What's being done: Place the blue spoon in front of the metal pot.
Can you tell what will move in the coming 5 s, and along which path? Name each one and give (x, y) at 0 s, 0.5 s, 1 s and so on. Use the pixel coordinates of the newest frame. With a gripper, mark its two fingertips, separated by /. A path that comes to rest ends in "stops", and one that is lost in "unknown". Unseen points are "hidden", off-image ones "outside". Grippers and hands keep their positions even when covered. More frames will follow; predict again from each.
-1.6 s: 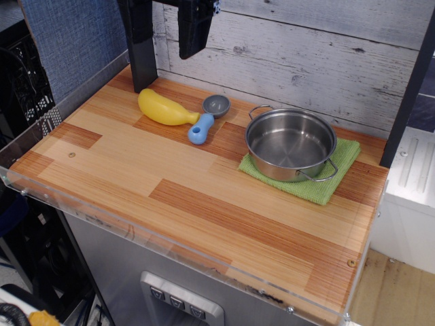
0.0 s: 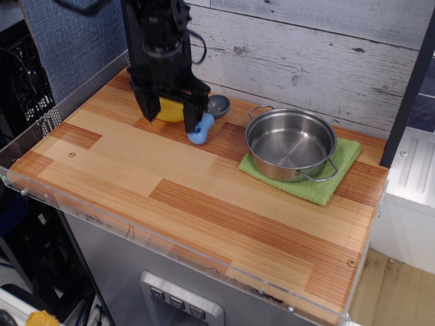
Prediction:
blue-handled spoon with gray scoop: (209, 119) (209, 119) (209, 119) (207, 118) (196, 111) (182, 110) (182, 166) (222, 214) (259, 225) (263, 215) (264, 213)
black robot gripper: (151, 119)/(191, 131) (151, 113)/(193, 120) (168, 126)/(209, 135) (180, 136)/(218, 146) (173, 131)/(203, 138) (160, 133)/(185, 138) (156, 190)/(180, 200) (194, 239)/(221, 250) (232, 254)/(263, 264) (237, 243)/(267, 252) (223, 214)/(271, 229)

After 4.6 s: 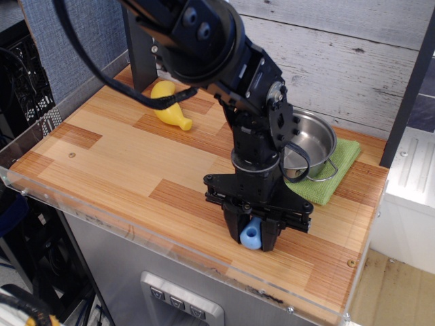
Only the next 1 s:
black robot gripper: (238, 240)/(268, 249) (219, 208)/(271, 224) (173, 84)/(232, 93)

